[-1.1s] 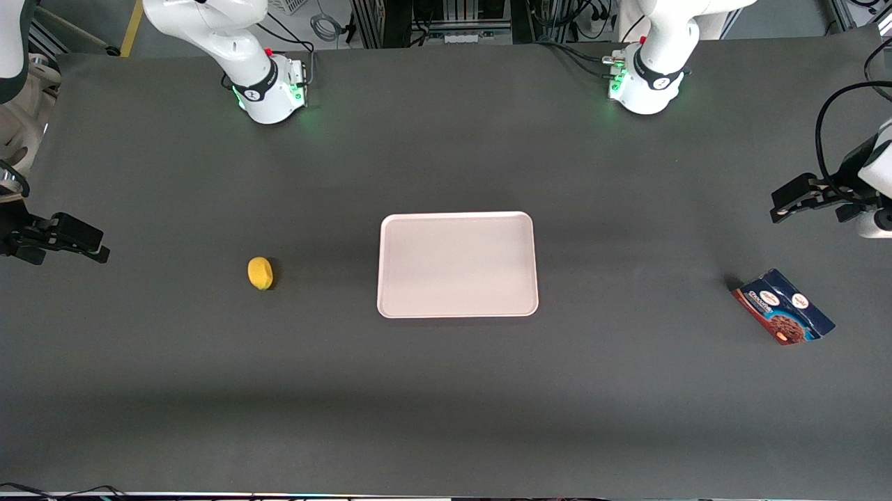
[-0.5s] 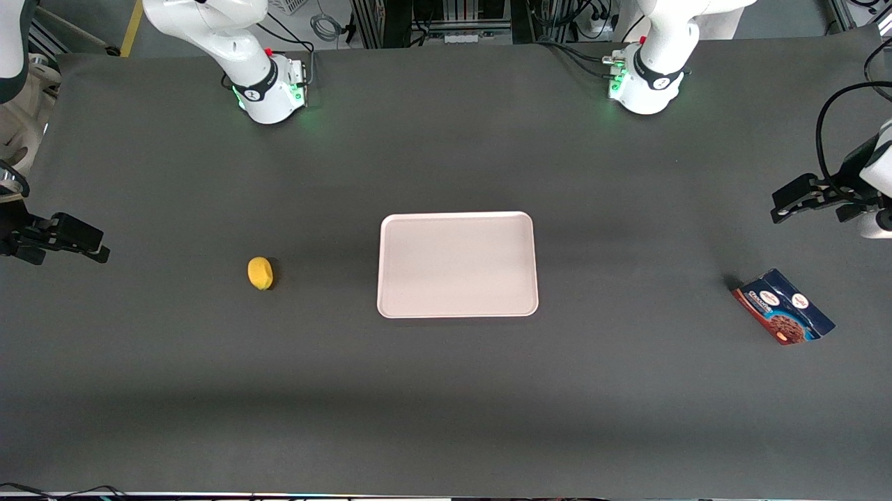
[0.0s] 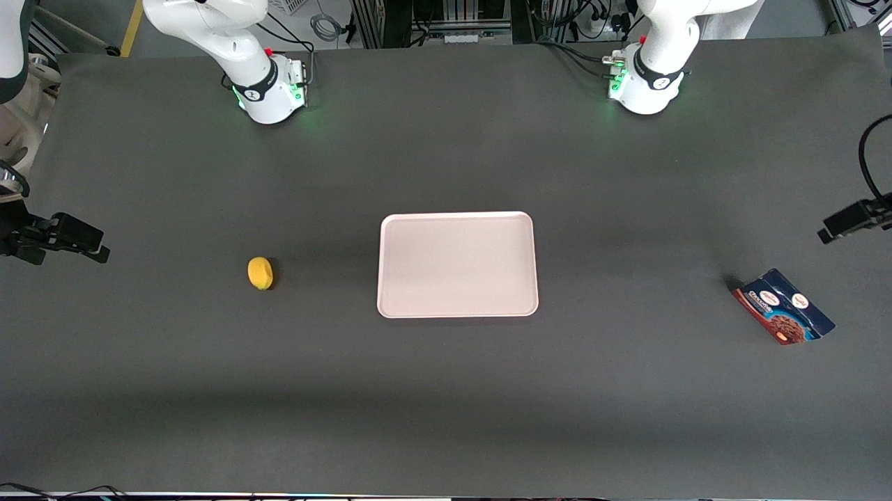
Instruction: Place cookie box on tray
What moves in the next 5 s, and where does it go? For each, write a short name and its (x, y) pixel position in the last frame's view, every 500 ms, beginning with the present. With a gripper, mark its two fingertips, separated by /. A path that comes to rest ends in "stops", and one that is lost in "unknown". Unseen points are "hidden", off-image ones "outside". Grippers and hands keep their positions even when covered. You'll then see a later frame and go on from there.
blue cookie box: (783, 308) (783, 308) (783, 308) (783, 308) (783, 308) (783, 308) (784, 308) (782, 309) (763, 308) (696, 293) (597, 270)
right gripper: (819, 238)/(825, 225) (817, 281)/(827, 283) (810, 309)/(822, 313) (794, 321)/(807, 324) (784, 320)/(797, 318) (780, 314)/(794, 307) (781, 313)/(792, 305) (780, 315)/(791, 306) (761, 313)/(772, 306) (693, 295)/(706, 289) (590, 269)/(609, 268)

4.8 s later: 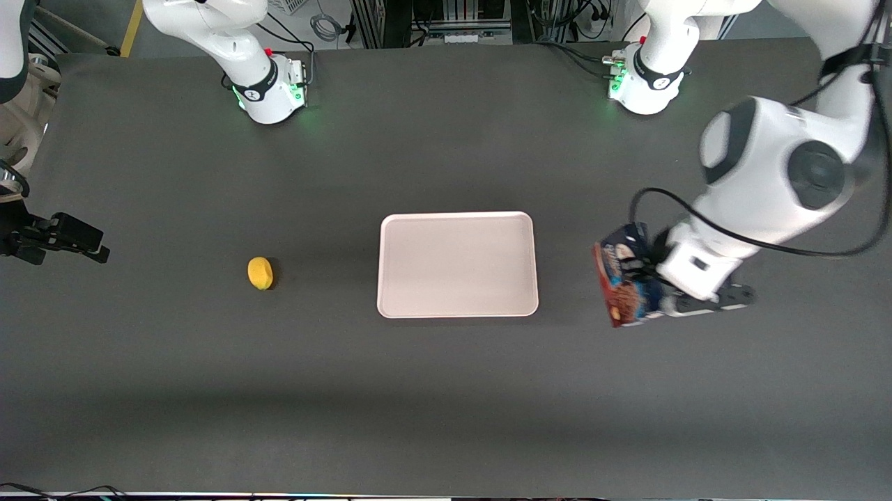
blue cookie box: (630, 277) (548, 259) (518, 266) stops
right gripper: (624, 276)/(641, 273) (538, 260)/(560, 260) (506, 266)/(529, 266) (502, 263)/(525, 263) (501, 262)/(525, 262) (499, 262)/(527, 262) (493, 262)/(532, 262) (500, 268)/(539, 267) (549, 278)/(578, 270) (633, 275)/(646, 262) (737, 249)/(738, 234)

